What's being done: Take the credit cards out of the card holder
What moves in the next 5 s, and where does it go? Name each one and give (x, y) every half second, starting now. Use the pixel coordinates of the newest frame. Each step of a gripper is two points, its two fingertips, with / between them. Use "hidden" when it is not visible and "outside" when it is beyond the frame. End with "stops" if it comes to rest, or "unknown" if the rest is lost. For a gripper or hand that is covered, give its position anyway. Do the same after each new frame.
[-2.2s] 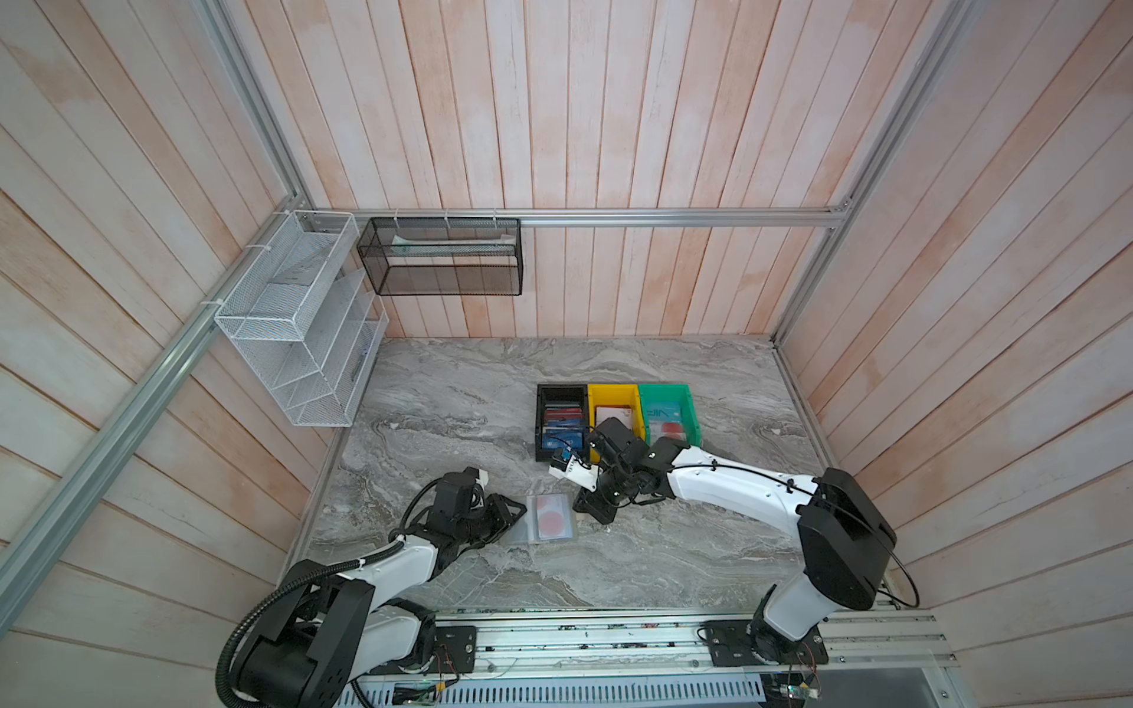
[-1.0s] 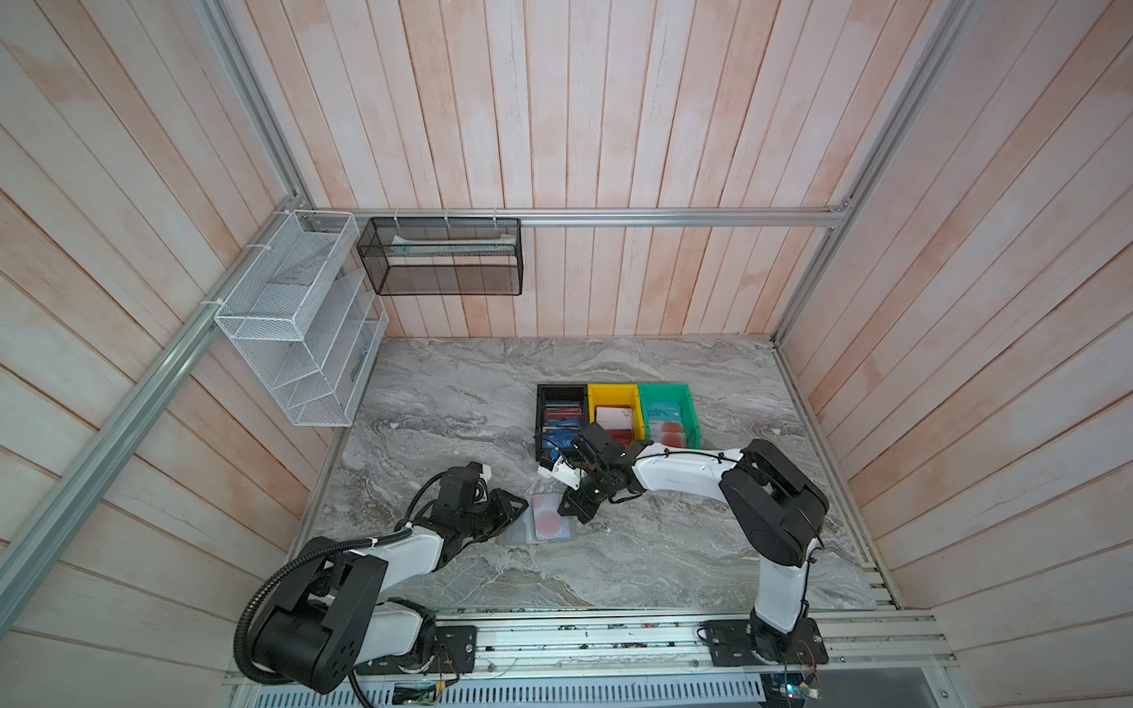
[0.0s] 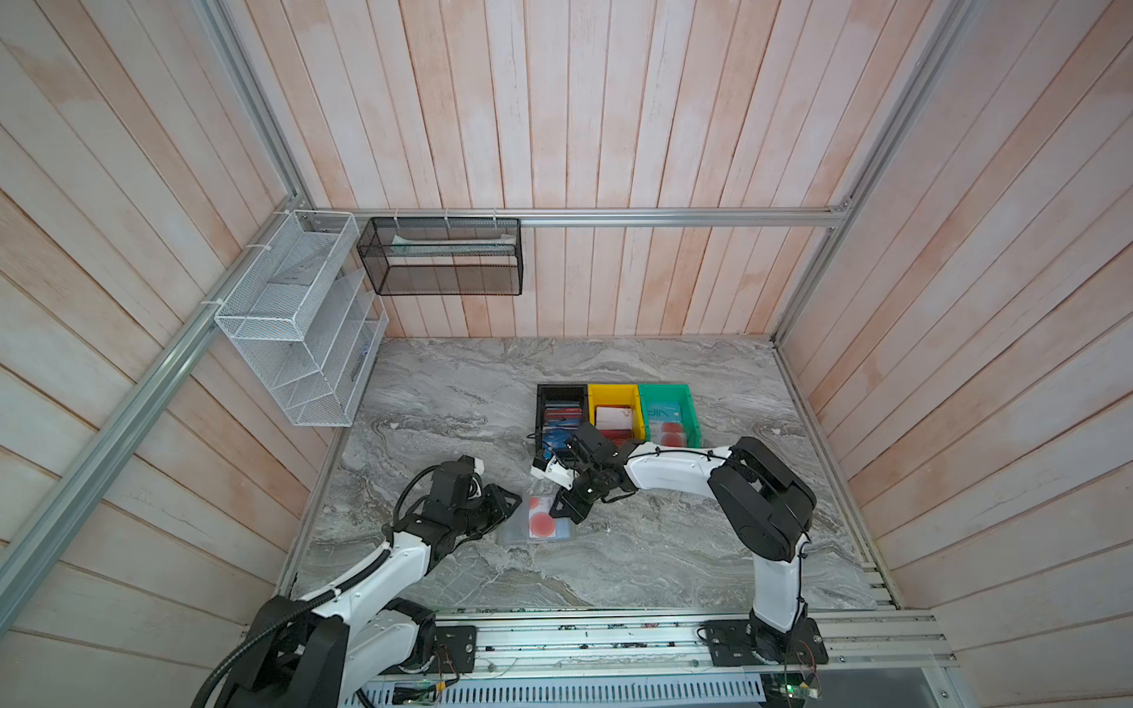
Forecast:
red and white credit card: (542, 517) (542, 517) (542, 517) (542, 517) (542, 517) (542, 517) (542, 517) (542, 517) (532, 504) (521, 492) (510, 477)
robot's left gripper: (513, 506)/(520, 500) (516, 508)/(522, 502) (525, 512)/(529, 508) (527, 513)/(530, 510) (530, 514)/(531, 512) (528, 516)/(530, 515) (530, 516)/(531, 516) (530, 516)/(530, 516) (512, 518)/(512, 518) (506, 502)/(506, 502) (497, 478)/(497, 478)
robot's right gripper: (551, 515)/(552, 515) (551, 515)/(551, 515) (551, 515)/(551, 515) (551, 515)/(551, 515) (551, 515)/(551, 515) (551, 515)/(551, 515) (551, 516)/(551, 515) (551, 516)/(551, 515) (551, 516)/(552, 516) (558, 486)/(562, 482) (549, 484)/(551, 483)

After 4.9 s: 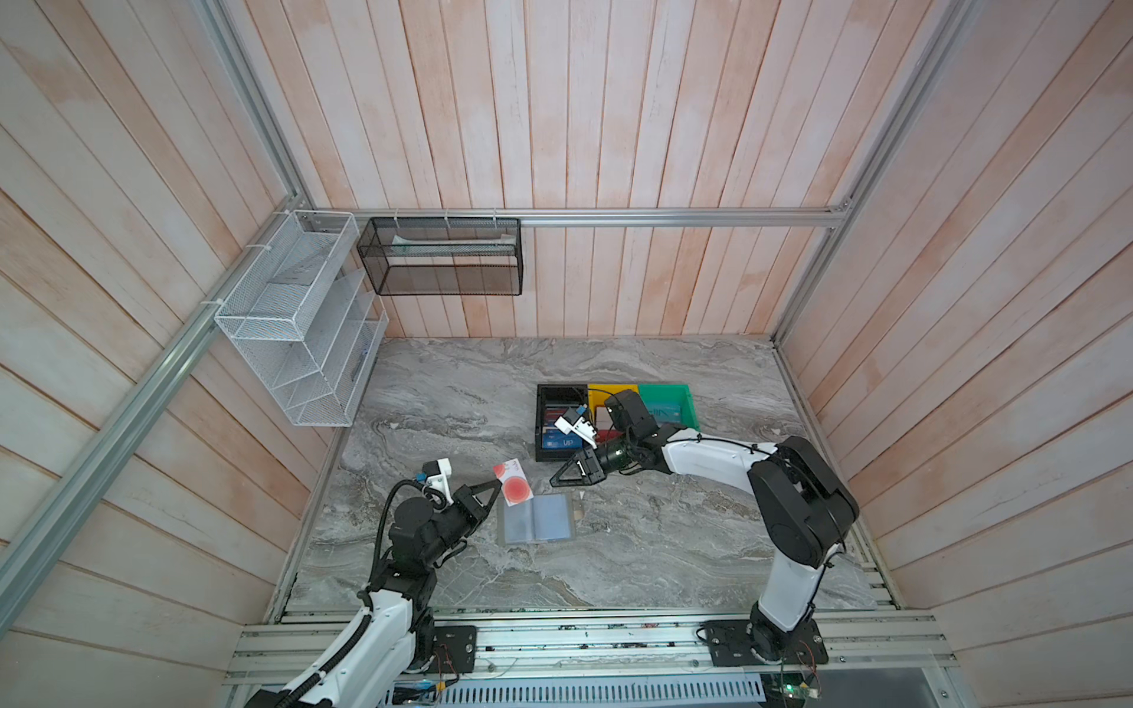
red and white credit card: (513, 481) (508, 474) (508, 474) (508, 472) (508, 471) (509, 468) (549, 444) (598, 414) (666, 427) stops
robot's left gripper: (500, 483)/(500, 483) (494, 475)/(494, 475) (496, 476)/(496, 476) (495, 475)/(495, 475) (495, 476)/(495, 476) (501, 479)/(501, 479) (512, 489)/(512, 489) (514, 493)/(514, 493) (527, 479)/(527, 479) stops
robot's right gripper: (551, 483)/(553, 481) (537, 479)/(538, 478) (522, 472)/(523, 472) (514, 473)/(514, 473) (513, 472)/(513, 472) (513, 467)/(513, 467) (512, 457)/(512, 457) (601, 413)/(601, 413) (669, 423)/(669, 423) (681, 425)/(681, 425) (676, 416)/(676, 416)

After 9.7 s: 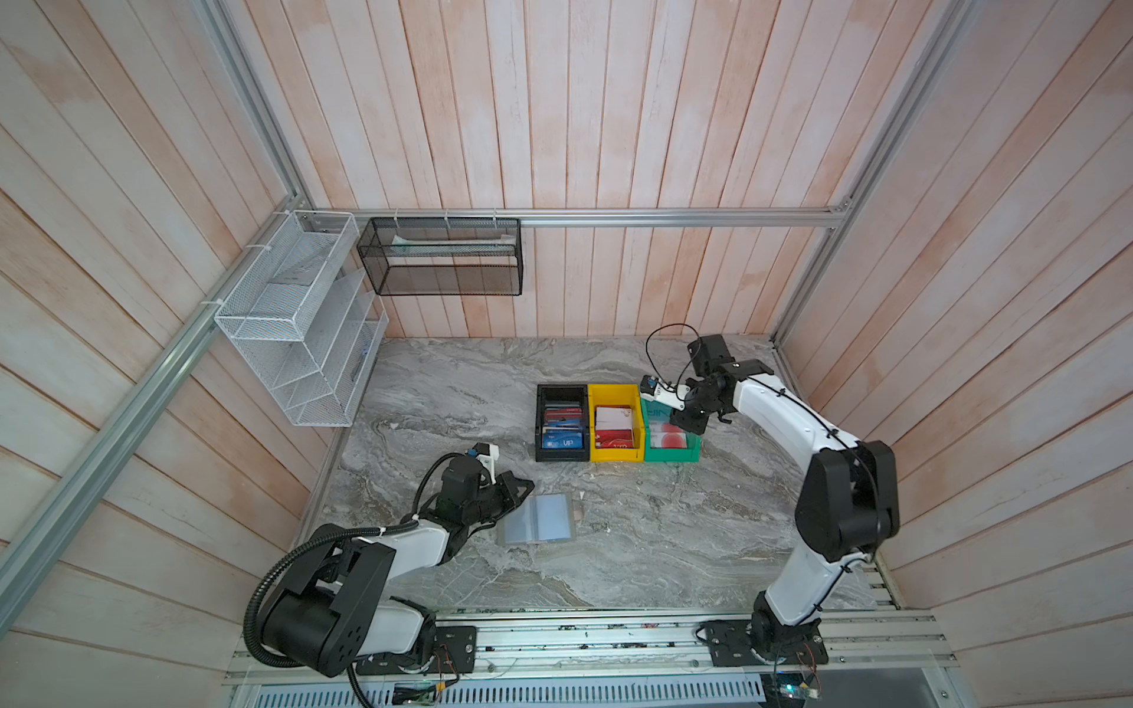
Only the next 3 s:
robot's left gripper: (533, 485)/(533, 485) (526, 464)/(528, 463) (485, 436)/(493, 432) (442, 421)/(462, 417) (410, 434)/(439, 429) (425, 432)/(454, 431) (422, 429)/(463, 429)
robot's right gripper: (672, 422)/(675, 414) (694, 439)/(709, 430) (712, 437)/(732, 434) (712, 424)/(731, 422) (713, 422)/(734, 420) (718, 435)/(742, 433) (714, 430)/(757, 429)

